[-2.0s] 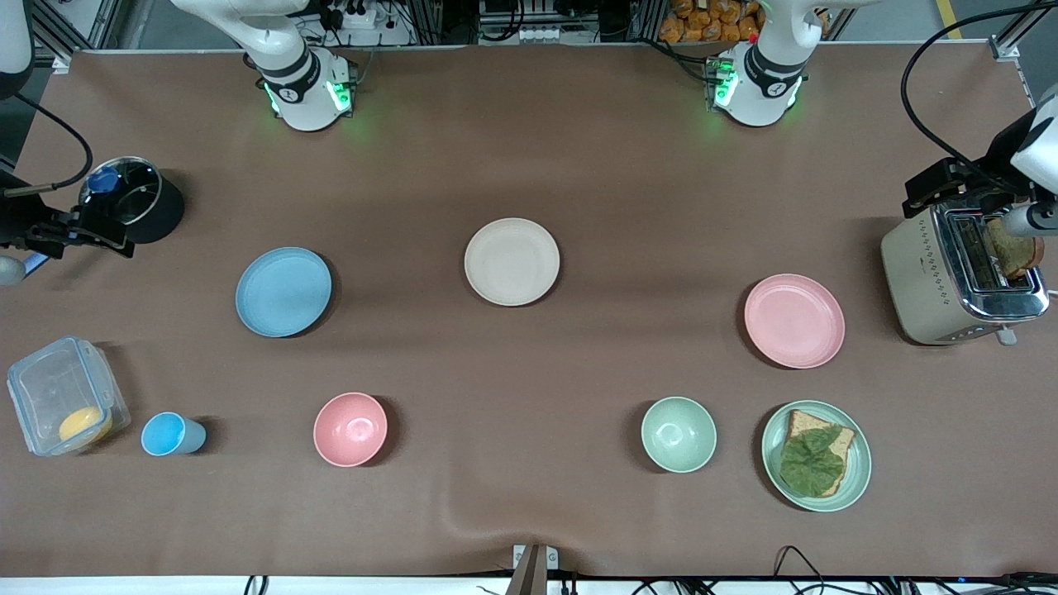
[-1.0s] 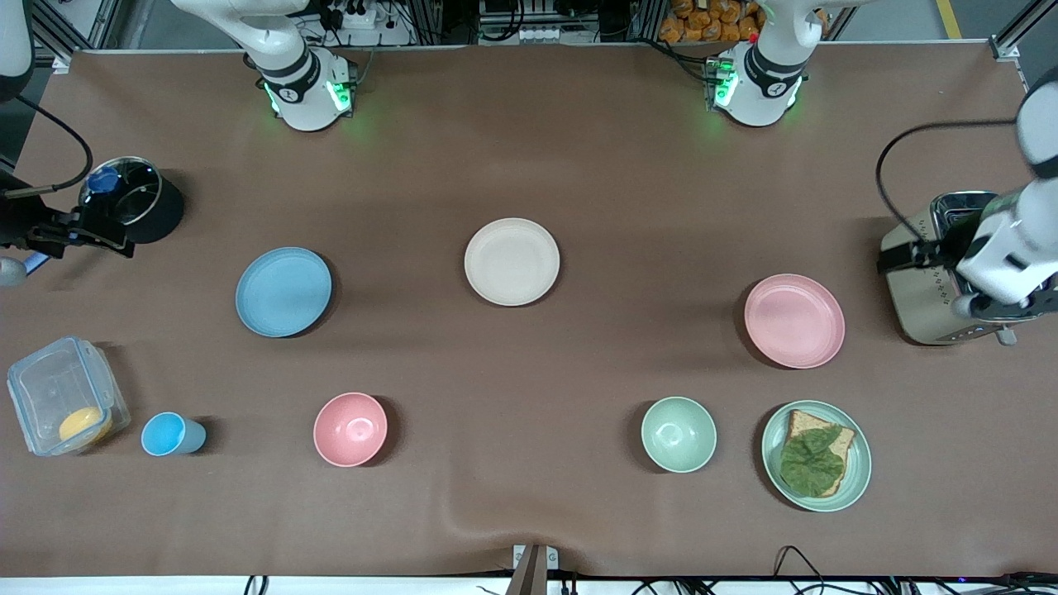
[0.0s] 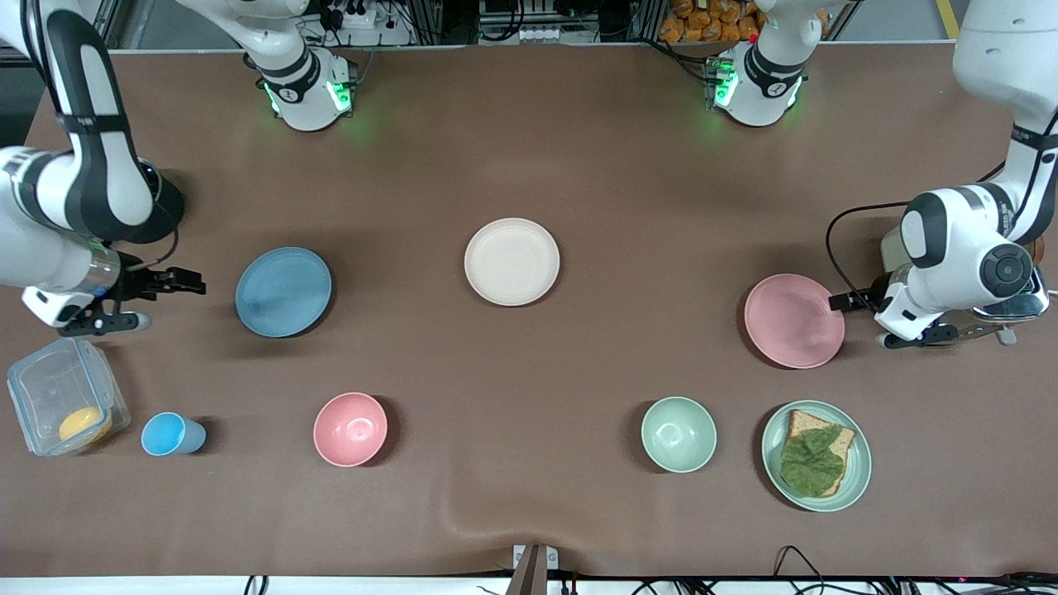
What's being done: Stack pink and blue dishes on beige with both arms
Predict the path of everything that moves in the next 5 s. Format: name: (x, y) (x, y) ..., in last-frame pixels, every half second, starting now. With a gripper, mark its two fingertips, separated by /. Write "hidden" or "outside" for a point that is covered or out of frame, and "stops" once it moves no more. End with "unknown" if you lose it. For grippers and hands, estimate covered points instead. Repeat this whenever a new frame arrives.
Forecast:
pink plate: (793, 321) (793, 321) (795, 317) (772, 311) (693, 285) (583, 273) (520, 266) (511, 248) (509, 250) stops
robot's left gripper: (834, 305)/(876, 298) (827, 305)/(861, 299) (832, 306)/(843, 304) (826, 306)/(828, 305) (748, 275)/(750, 274) (607, 257)/(610, 257) (565, 250)/(567, 249) (555, 234)/(557, 233) (553, 235)/(555, 235) (553, 238)/(555, 238) (544, 244)/(561, 241)
robot's right gripper: (157, 296)/(202, 290) (196, 313)/(233, 303) (216, 318)/(252, 306) (230, 319)/(257, 307) (249, 306)/(251, 305) (245, 305)/(246, 304) (231, 304)/(232, 303) (224, 302)/(225, 301) (225, 302)/(226, 302) (231, 301)/(233, 301) (240, 302)/(241, 302)

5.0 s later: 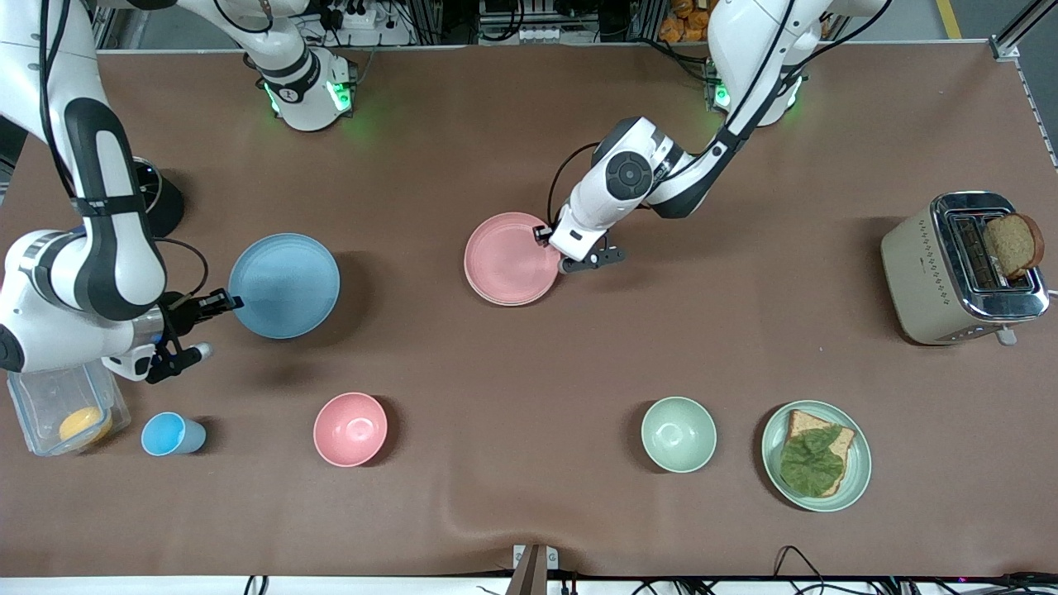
blue plate: (284, 286) (332, 284) (389, 270) (452, 251) (491, 246) (507, 253) stops
robot's left gripper: (545, 243)/(560, 240) (569, 279)/(612, 270) (718, 282)/(773, 267) (801, 269)/(862, 254) (815, 248)/(879, 232) (833, 247)/(895, 228) (866, 242)/(931, 227) (879, 233)/(946, 220) (881, 213)/(949, 200) (881, 203)/(949, 190) (886, 198)/(953, 185)
robot's right gripper: (238, 302)/(240, 301) (278, 298)/(280, 298) (342, 285)/(344, 284) (417, 258)/(419, 258) (452, 261)/(453, 260) (465, 262)/(467, 261) (449, 272)/(475, 262) (376, 291)/(409, 282) (268, 306)/(304, 298) (168, 331)/(217, 322) (94, 280)/(154, 272)

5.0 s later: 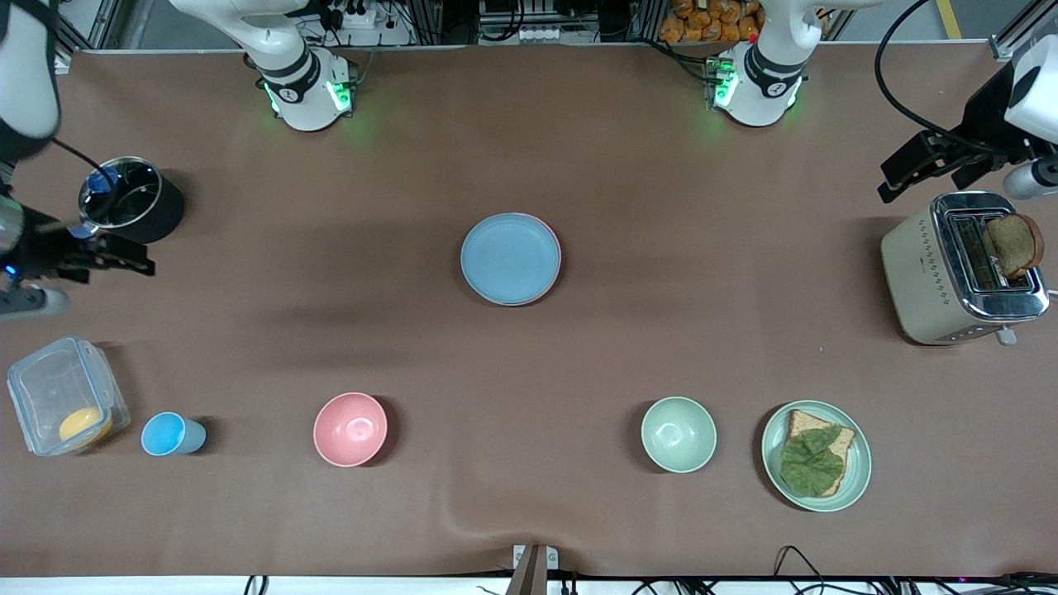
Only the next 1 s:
robot's right gripper: (90, 277)/(150, 269) (59, 249)/(123, 250) (55, 242)/(117, 250)

